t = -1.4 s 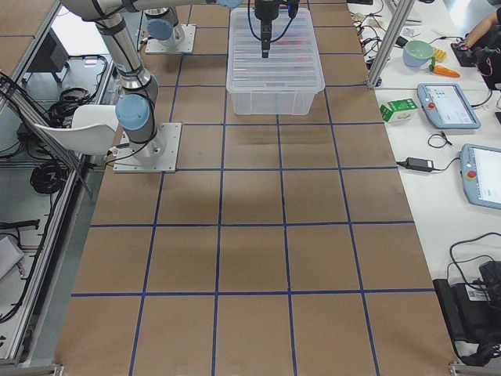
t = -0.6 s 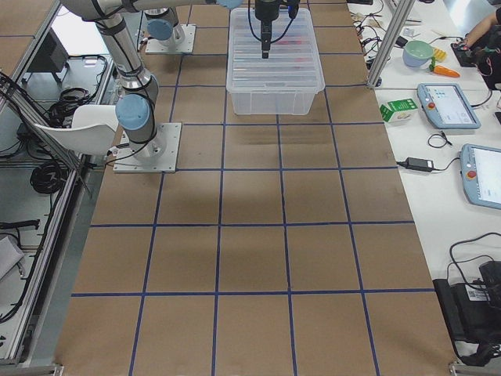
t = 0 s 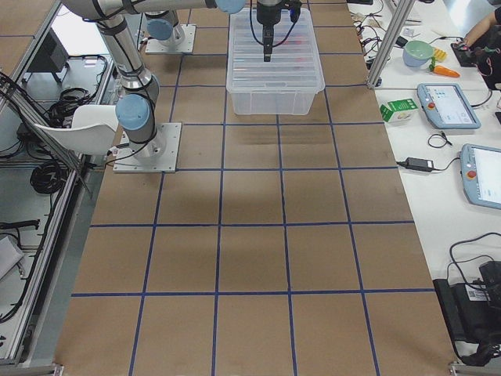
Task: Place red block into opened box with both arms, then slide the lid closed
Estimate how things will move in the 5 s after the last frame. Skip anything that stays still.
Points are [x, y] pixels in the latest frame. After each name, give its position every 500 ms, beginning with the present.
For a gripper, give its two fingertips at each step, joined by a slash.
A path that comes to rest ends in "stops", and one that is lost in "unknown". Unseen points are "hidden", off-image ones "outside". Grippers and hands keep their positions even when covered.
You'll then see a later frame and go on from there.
clear plastic box lid: [274, 49] [274, 49] [274, 49] [274, 49] [274, 57] [274, 67] [275, 76] [274, 80] [274, 83] [274, 86] [274, 87]
robot's left gripper: outside outside outside outside outside/[277, 8] [274, 12]/[275, 19] [273, 19]/[273, 26] [272, 25]/[273, 28] [279, 14]/[279, 17] outside outside/[284, 1]
robot's right gripper: [267, 46]/[267, 61] [274, 66]/[274, 81] [276, 85]/[276, 100] [277, 91]/[276, 106] [278, 101]/[279, 117] [279, 113]/[280, 129] [278, 123]/[280, 140] [277, 130]/[279, 147] [277, 133]/[278, 150] [275, 136]/[276, 154] [273, 120]/[273, 139]

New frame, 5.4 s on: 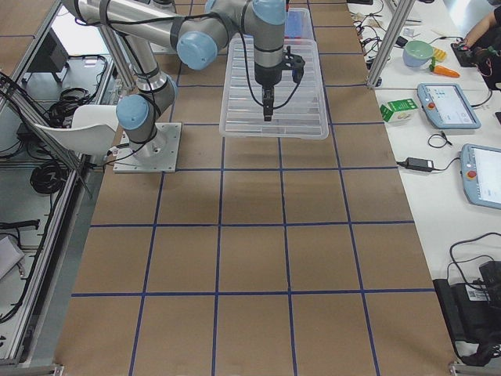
robot's left gripper: [278, 16]/[279, 19] [272, 33]/[273, 36] [270, 43]/[271, 46] [270, 49]/[271, 52] [270, 50]/[271, 54] [275, 37]/[278, 46] [282, 13]/[284, 21] outside outside outside outside
robot's right gripper: [264, 94]/[264, 113] [264, 75]/[263, 93] [268, 54]/[266, 69] [271, 50]/[269, 65] [271, 51]/[269, 65] [271, 51]/[270, 66] [275, 56]/[275, 71] [276, 75]/[278, 93] [269, 109]/[273, 129] [260, 144]/[262, 164] [259, 144]/[260, 164]

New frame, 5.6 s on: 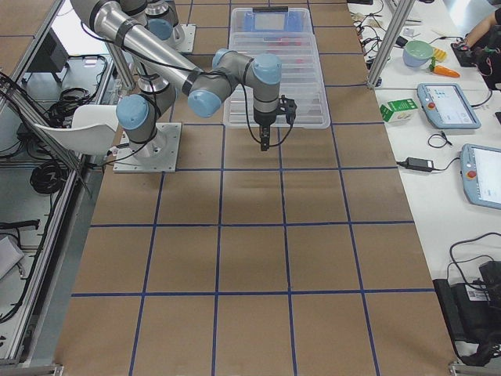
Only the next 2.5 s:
clear plastic box lid: [275, 78] [274, 66] [274, 55] [274, 49] stops
robot's right gripper: [263, 133]/[264, 152] [267, 116]/[267, 134] [269, 100]/[269, 116] [269, 93]/[269, 109] [274, 88]/[274, 104] [269, 60]/[269, 77]

